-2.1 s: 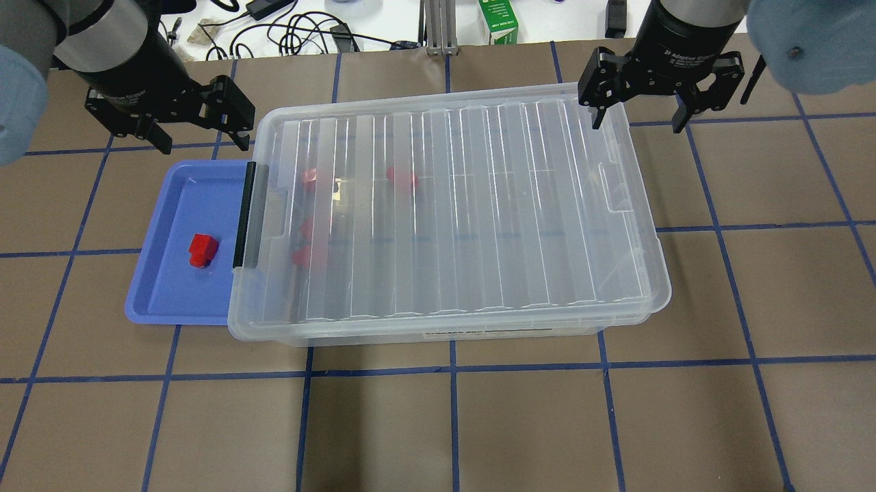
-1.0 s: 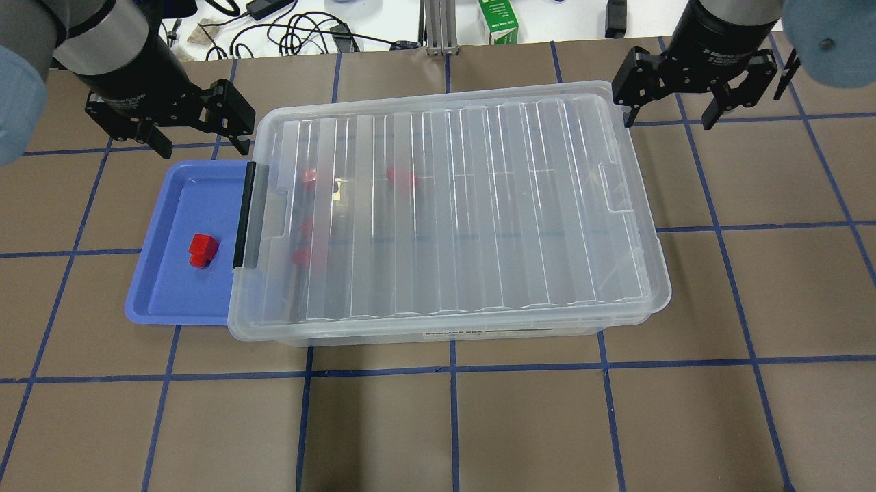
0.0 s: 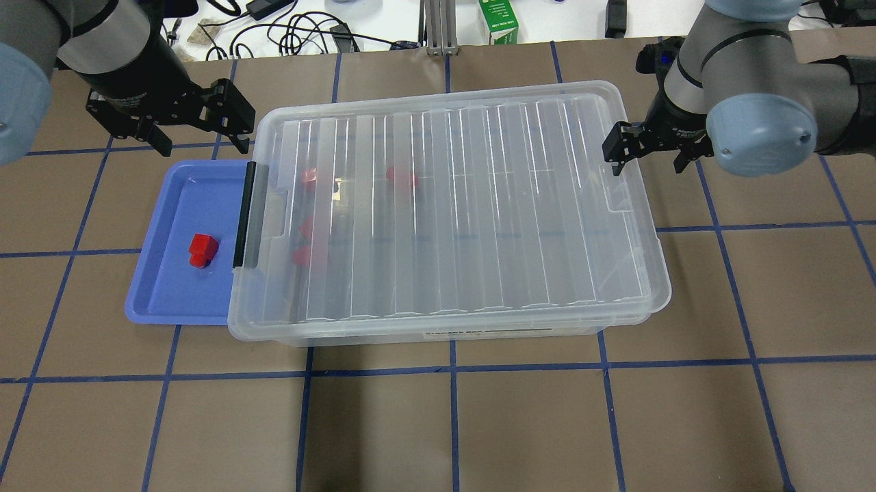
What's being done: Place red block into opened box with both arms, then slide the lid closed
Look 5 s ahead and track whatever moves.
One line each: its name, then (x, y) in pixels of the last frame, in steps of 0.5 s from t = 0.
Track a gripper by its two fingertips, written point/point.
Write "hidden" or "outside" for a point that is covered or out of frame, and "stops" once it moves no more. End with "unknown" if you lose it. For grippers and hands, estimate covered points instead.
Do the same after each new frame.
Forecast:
clear plastic lid: (445, 208) (469, 204) (512, 201) (535, 200) (542, 199) (560, 198) (574, 199) (590, 200) stops
red block: (203, 250) (203, 250) (203, 250) (203, 250) (203, 250) (203, 250) (203, 250) (202, 250) (196, 245) (176, 224) (166, 175)
robot's left gripper: (173, 150)/(243, 146) (171, 149)/(242, 145) (166, 146)/(237, 143) (106, 152)/(176, 144) (85, 180)/(143, 171) (121, 210)/(169, 205) (152, 230)/(195, 226) (172, 244)/(213, 241) (190, 248)/(210, 247) (172, 222)/(189, 221) (154, 163)/(174, 163)
robot's right gripper: (618, 170)/(675, 168) (647, 166)/(705, 165) (692, 162)/(751, 163) (714, 162)/(773, 163) (718, 162)/(778, 163) (738, 161)/(799, 164) (755, 164)/(816, 166) (771, 165)/(833, 167) (769, 146)/(832, 148) (808, 98)/outside (805, 91)/outside

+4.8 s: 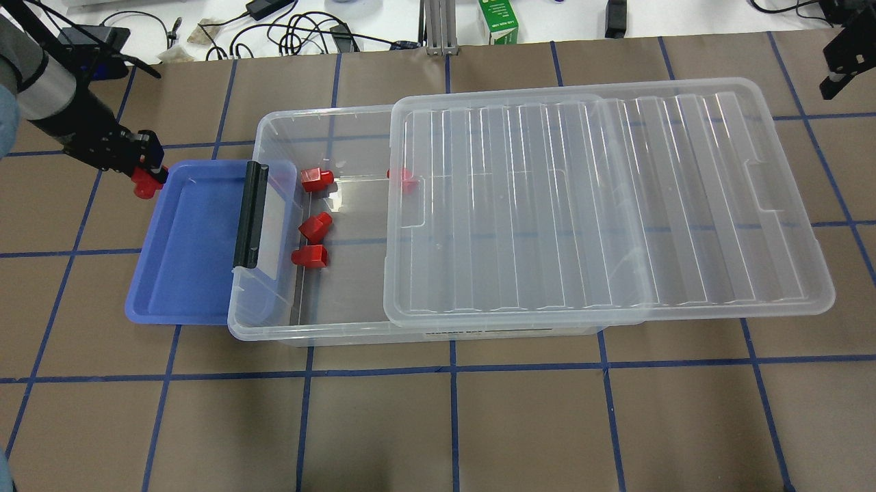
red block: (145, 182) (212, 158) (254, 176) (294, 199) (327, 220) (338, 228) stops
robot's left gripper: (145, 177)/(164, 176) (207, 152)/(228, 151) (277, 174)/(297, 173) (304, 202)/(323, 201) (311, 210)/(331, 208) (295, 197)/(338, 194) (260, 156)/(314, 151) (171, 129)/(239, 124) (168, 126)/(237, 118) stops
robot's right gripper: (824, 93)/outside (698, 90)/(779, 95) (629, 96)/(708, 105) (627, 96)/(706, 105) (626, 99)/(705, 107) (627, 100)/(705, 108) (631, 85)/(710, 94) (621, 92)/(696, 100) (621, 95)/(695, 102) (624, 87)/(698, 94) (697, 74)/(772, 77)

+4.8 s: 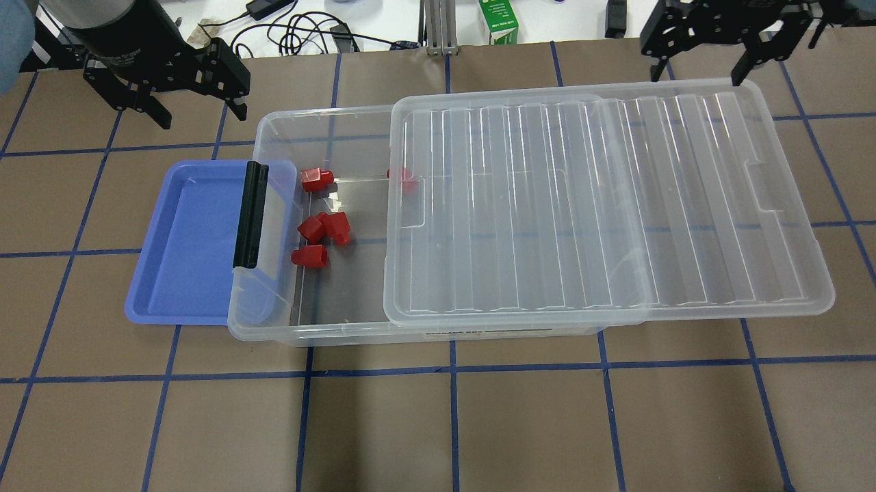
clear plastic lid: (590, 200) (590, 200) (590, 200) (590, 200) (578, 201) (543, 203) (503, 204) (477, 205) (461, 205) stops
robot's right gripper: (655, 77)/(730, 81) (789, 90)/(861, 89) (822, 138)/outside (804, 170)/(863, 169) (777, 168)/(835, 165) (739, 172)/(796, 170) (698, 171)/(755, 171) (667, 165)/(725, 167) (652, 160)/(709, 162) (662, 132)/(722, 133) (683, 112)/(756, 113)

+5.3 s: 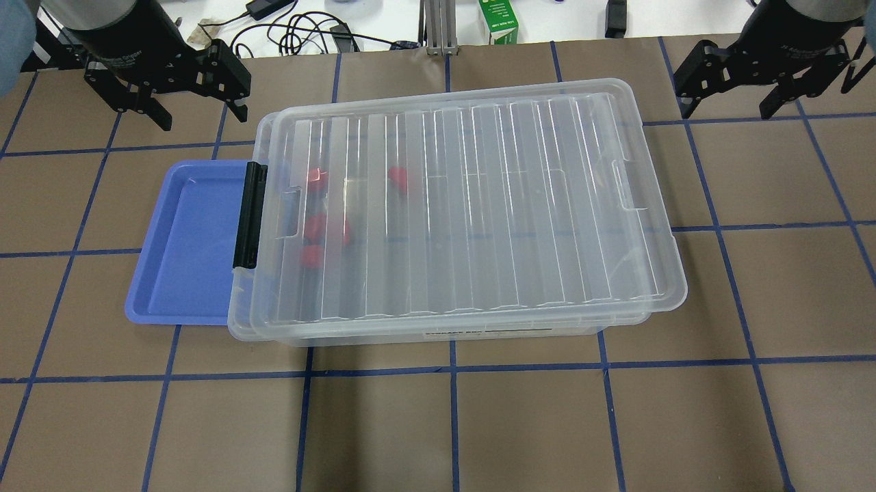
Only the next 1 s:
robot's right gripper: (648, 125)/(722, 123) (599, 138)/(671, 133) (601, 133)/(674, 127)

